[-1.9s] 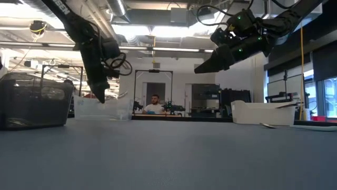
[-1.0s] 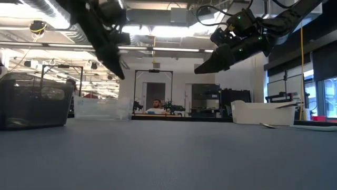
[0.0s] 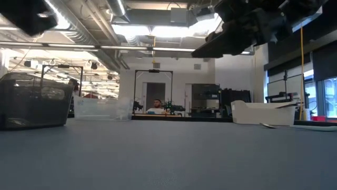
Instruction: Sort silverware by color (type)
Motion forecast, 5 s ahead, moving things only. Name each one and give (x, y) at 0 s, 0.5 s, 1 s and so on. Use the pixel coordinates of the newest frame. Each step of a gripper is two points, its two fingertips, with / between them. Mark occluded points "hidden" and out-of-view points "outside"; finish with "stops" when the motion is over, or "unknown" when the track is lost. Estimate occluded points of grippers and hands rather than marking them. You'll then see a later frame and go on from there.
blue-handled fork: hidden hidden hidden hidden hidden hidden (33, 42) (33, 78) (30, 93) (27, 100) hidden
robot's left gripper: (36, 36)/(22, 24) outside outside outside outside (14, 18)/(10, 15) (55, 31)/(53, 31) (36, 80)/(34, 81) (25, 99)/(23, 100) (24, 100)/(23, 102) (21, 98)/(15, 102)
robot's right gripper: (200, 52)/(194, 55) (205, 56)/(198, 60) (207, 59)/(200, 63) (207, 59)/(200, 64) (209, 61)/(202, 66) (210, 60)/(203, 66) (203, 66)/(198, 67) (196, 72)/(195, 72) (195, 72)/(194, 72) (194, 70)/(193, 70) (194, 69)/(192, 69)

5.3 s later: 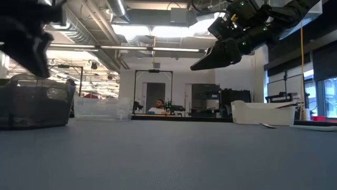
blue-handled fork: (302, 127) (302, 127) (302, 127) (302, 127) (302, 127) (302, 127) (301, 127) (289, 122) (245, 103) (202, 82) (183, 53)
robot's left gripper: (48, 78)/(43, 80) (86, 56)/(82, 56) (100, 64)/(97, 67) (110, 76)/(109, 80) (114, 73)/(112, 74) (114, 73)/(112, 75) (118, 74)/(116, 75) (116, 85)/(113, 85) (121, 78)/(119, 79) (129, 62)/(133, 63) (154, 47)/(159, 46)
robot's right gripper: (193, 68)/(192, 69) (193, 68)/(192, 69) (197, 70)/(197, 70) (242, 83)/(242, 85) (287, 114)/(288, 112) (294, 131)/(294, 129) (290, 131)/(289, 131) (283, 127)/(283, 127) (246, 121)/(246, 121) (197, 77)/(197, 77) (178, 41)/(178, 41)

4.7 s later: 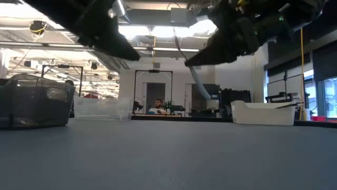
blue-handled fork: (192, 68) (179, 46) (174, 45) (174, 46) (169, 50) (135, 38) (57, 38) hidden hidden hidden hidden
robot's left gripper: (134, 58)/(138, 59) (162, 42)/(168, 42) (172, 26)/(178, 20) (178, 25)/(179, 24) (175, 28)/(175, 27) (151, 11)/(150, 11) (75, 31)/(74, 30) (31, 71)/(30, 72) (23, 81)/(20, 83) (86, 37)/(84, 37) (141, 28)/(137, 24)
robot's right gripper: (188, 64)/(188, 64) (176, 39)/(175, 39) (171, 35)/(171, 35) (172, 37)/(171, 37) (177, 43)/(174, 46) (200, 51)/(195, 54) (205, 59)/(199, 61) (205, 60)/(200, 62) (205, 60)/(200, 62) (205, 54)/(198, 57) (213, 41)/(205, 47)

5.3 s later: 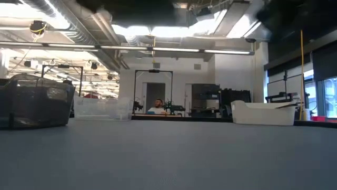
blue-handled spoon: hidden hidden hidden hidden (311, 23) (263, 25) (248, 49) (236, 38) (227, 36) (197, 31) (167, 26)
robot's left gripper: (174, 20)/(172, 13) outside outside outside outside (178, 28)/(183, 24) (199, 50)/(209, 44) (219, 24)/(230, 16) (243, 11)/(254, 0) (251, 5)/(251, 5) outside
robot's right gripper: (296, 28)/(271, 41) outside outside outside outside (258, 16)/(256, 17) (237, 55)/(235, 56) (231, 37)/(228, 38) (226, 39)/(224, 40) (228, 31)/(225, 33) (243, 41)/(226, 46)

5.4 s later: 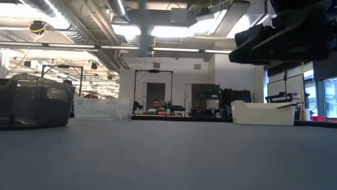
blue-handled spoon: (143, 22) (73, 25) (31, 49) (13, 74) hidden hidden hidden hidden hidden hidden hidden
robot's left gripper: outside (99, 18)/(99, 17) (56, 51)/(56, 51) (18, 89)/(18, 89) (17, 91)/(16, 93) (46, 69)/(46, 70) (114, 8)/outside (144, 65)/(142, 55) (159, 28)/(158, 4) (160, 30)/(161, 8) (188, 61)/(195, 45)
robot's right gripper: (249, 53)/(231, 57) (249, 53)/(231, 57) (249, 54)/(231, 58) (249, 54)/(231, 58) (249, 55)/(231, 59) (249, 55)/(231, 59) (251, 51)/(233, 57) outside outside outside outside

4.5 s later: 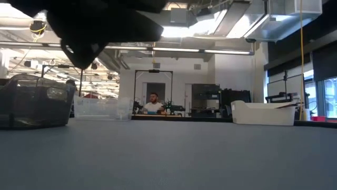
silver metal spoon: hidden hidden (255, 49) (236, 45) (204, 39) (172, 33) (157, 35) (151, 39) (137, 39) (132, 38) (129, 45)
robot's left gripper: (160, 30)/(161, 8) (188, 61)/(195, 45) (187, 62)/(194, 55) (173, 45)/(178, 45) (150, 44)/(152, 41) (144, 58)/(148, 59) (144, 51)/(144, 51) (141, 37)/(139, 34) (140, 30)/(138, 26) (140, 29)/(139, 28) (139, 37)/(139, 37)
robot's right gripper: outside outside (303, 92)/(302, 92) (217, 48)/(217, 48) (191, 24)/(191, 24) (170, 27)/(170, 27) (157, 40)/(157, 40) (151, 44)/(151, 44) (137, 42)/(137, 42) (131, 41)/(131, 41) (135, 41)/(137, 44)

